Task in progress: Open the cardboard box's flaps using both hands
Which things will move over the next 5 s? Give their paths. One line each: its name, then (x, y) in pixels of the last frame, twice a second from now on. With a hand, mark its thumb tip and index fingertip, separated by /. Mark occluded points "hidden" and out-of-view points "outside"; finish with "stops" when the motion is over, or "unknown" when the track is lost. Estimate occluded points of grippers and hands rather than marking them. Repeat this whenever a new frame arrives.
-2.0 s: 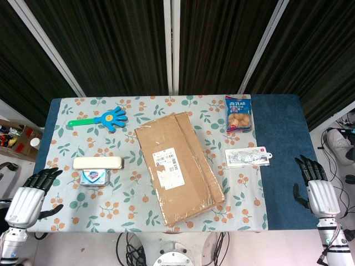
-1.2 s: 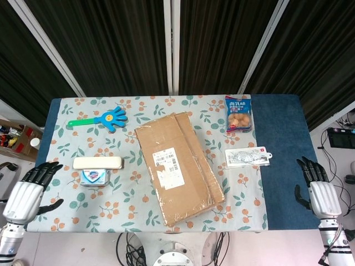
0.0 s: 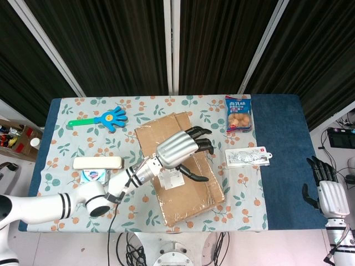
left robot hand: (209, 180)/(212, 154) (208, 190)/(210, 165) (205, 190)/(205, 167) (202, 192)/(199, 169) (193, 191)/(190, 168) (164, 183)/(161, 162) (114, 169)/(112, 154) (57, 181)/(48, 151) (40, 190)/(27, 158) (40, 191)/(27, 160) (39, 192)/(26, 161)
right robot hand: (305, 184)/(307, 158) (308, 183)/(310, 158) (307, 182)/(310, 158) (307, 182)/(309, 157) (304, 181)/(307, 156) (297, 180)/(298, 155) (289, 179)/(287, 154) (244, 171)/(226, 148) (186, 184)/(173, 180) (169, 196)/(158, 196) (168, 196)/(158, 196)

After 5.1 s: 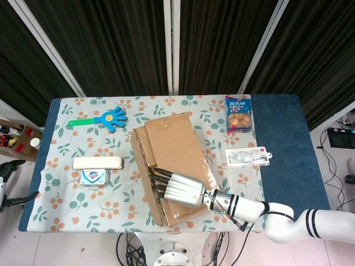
left robot hand: (38, 192)/(26, 161) (43, 192)/(30, 161) (49, 191)/(39, 160) (59, 191)/(52, 159) (60, 191)/(52, 159) (51, 193)/(41, 161) (41, 195)/(30, 163) (35, 197)/(23, 165) (32, 199)/(20, 167) (34, 202)/(24, 169) (41, 205)/(31, 173)
right robot hand: (168, 196)/(158, 195) (175, 187)/(164, 183) (199, 175)/(187, 168) (251, 170)/(236, 162) (265, 165)/(241, 150) (214, 159)/(195, 136) (175, 156)/(157, 129) (163, 137)/(143, 107) (153, 114)/(135, 85) (151, 129)/(127, 102) (183, 152)/(162, 133)

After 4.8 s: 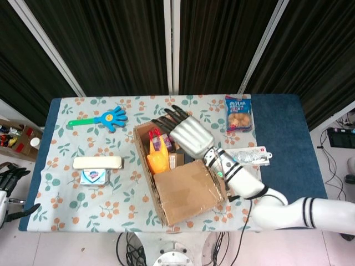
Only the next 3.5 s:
left robot hand: (40, 205)/(30, 172) (42, 206)/(33, 174) (42, 206)/(33, 173) (42, 205)/(33, 173) (46, 204)/(37, 172) (50, 204)/(42, 171) (55, 203)/(48, 170) (54, 204)/(47, 170)
right robot hand: (173, 142)/(152, 120) (199, 166)/(176, 152) (195, 172)/(181, 163) (195, 171)/(181, 165) (199, 171)/(182, 167) (205, 186)/(179, 177) (223, 218)/(191, 202) (244, 212)/(216, 193)

